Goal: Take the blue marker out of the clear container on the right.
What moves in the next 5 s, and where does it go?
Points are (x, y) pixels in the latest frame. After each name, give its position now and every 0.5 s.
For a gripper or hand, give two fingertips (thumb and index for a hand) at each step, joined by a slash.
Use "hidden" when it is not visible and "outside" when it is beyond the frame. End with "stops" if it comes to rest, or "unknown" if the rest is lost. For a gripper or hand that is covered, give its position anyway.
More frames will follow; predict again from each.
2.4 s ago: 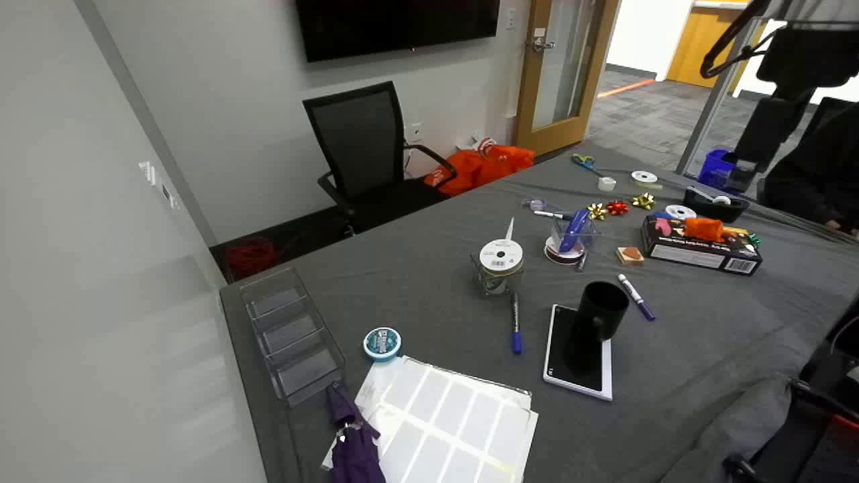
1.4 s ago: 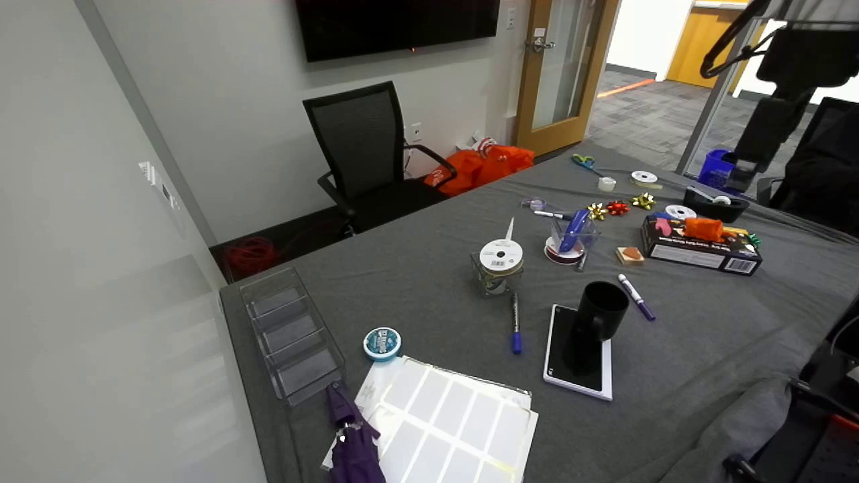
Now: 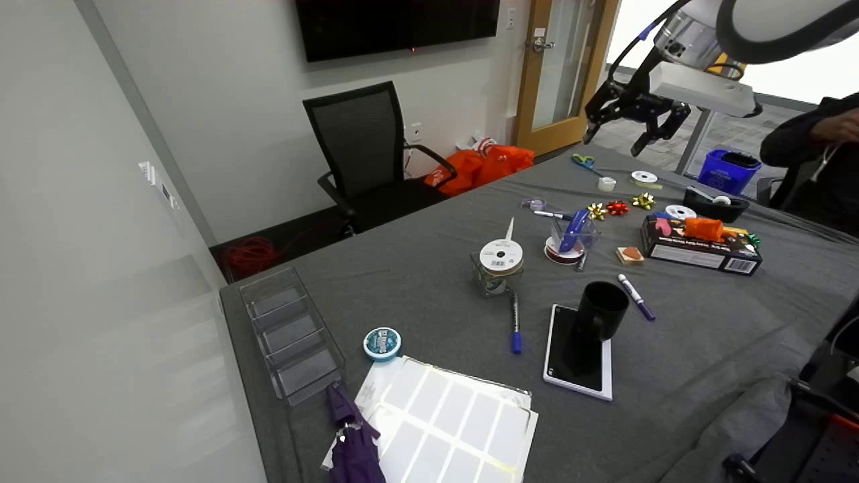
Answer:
human hand: (852, 115)/(856, 131) (823, 125)/(829, 141) (793, 135)/(801, 150) (785, 144)/(793, 159) (812, 106)/(823, 118) (808, 112)/(820, 125) (806, 129)/(817, 143) (818, 138)/(830, 152) (830, 147)/(843, 160) (844, 146)/(857, 159) (847, 145)/(857, 157)
gripper: (632, 150)/(589, 139) (640, 152)/(594, 141) (637, 176)/(591, 165) (601, 190)/(562, 176) (596, 186)/(560, 171) (598, 189)/(563, 175) (594, 199)/(570, 189) (588, 208)/(567, 199) (587, 215)/(569, 207) (587, 218)/(568, 209) (584, 218)/(574, 214)

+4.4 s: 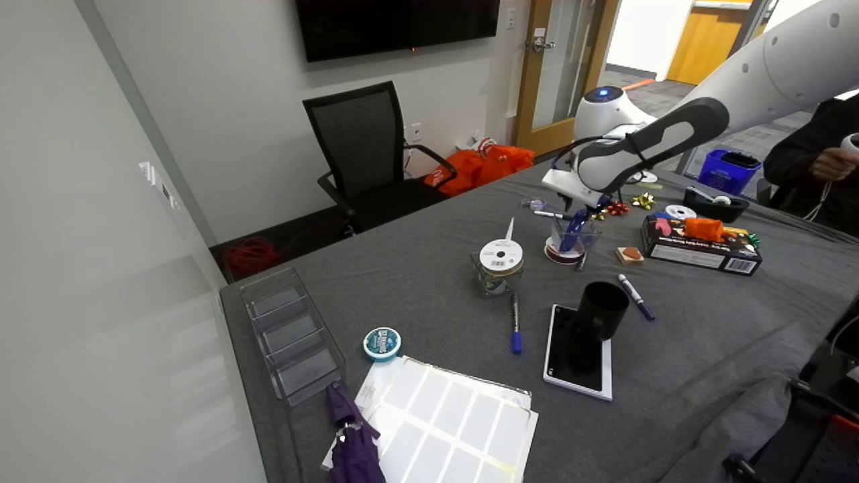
blue marker: (573, 231) (575, 229) (577, 225) (578, 221) (579, 220) (591, 216) (631, 221) (671, 226) (698, 230) (704, 239) (678, 266)
human hand: (843, 146)/(856, 160) (848, 145)/(857, 157) (841, 145)/(854, 159) (838, 141)/(852, 155) (846, 120)/(858, 131) (850, 101)/(858, 113) outside outside outside outside outside
gripper: (587, 217)/(568, 208) (584, 219)/(571, 213) (588, 213)/(583, 211) (588, 210)/(584, 208) (587, 209)/(582, 207) (595, 197)/(591, 195) (609, 177)/(604, 175) (662, 193)/(656, 193) (701, 215)/(694, 215) (706, 209)/(700, 209) (708, 207)/(686, 209)

